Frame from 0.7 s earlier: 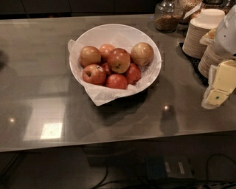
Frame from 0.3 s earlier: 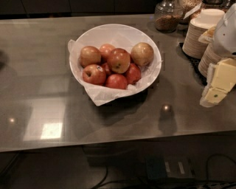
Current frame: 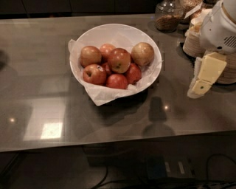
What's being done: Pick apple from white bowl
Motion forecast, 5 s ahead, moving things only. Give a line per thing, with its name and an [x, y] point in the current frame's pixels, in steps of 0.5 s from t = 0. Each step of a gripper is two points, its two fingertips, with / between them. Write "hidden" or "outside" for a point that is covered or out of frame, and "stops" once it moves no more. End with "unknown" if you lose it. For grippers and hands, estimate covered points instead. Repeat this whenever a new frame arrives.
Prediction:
robot gripper: [191, 96]/[186, 34] [175, 86]/[168, 29] [170, 83]/[162, 27] [165, 78]/[160, 22] [157, 72]/[153, 21] [149, 67]/[145, 26] [144, 67]/[139, 36] [143, 68]/[139, 35] [143, 68]/[138, 35] [142, 68]/[138, 35] [140, 68]/[137, 39]

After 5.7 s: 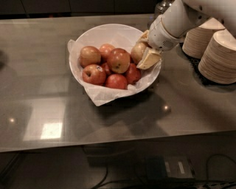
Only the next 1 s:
robot gripper: [139, 67]/[137, 44] [140, 66]/[137, 43] [144, 65]/[139, 41]

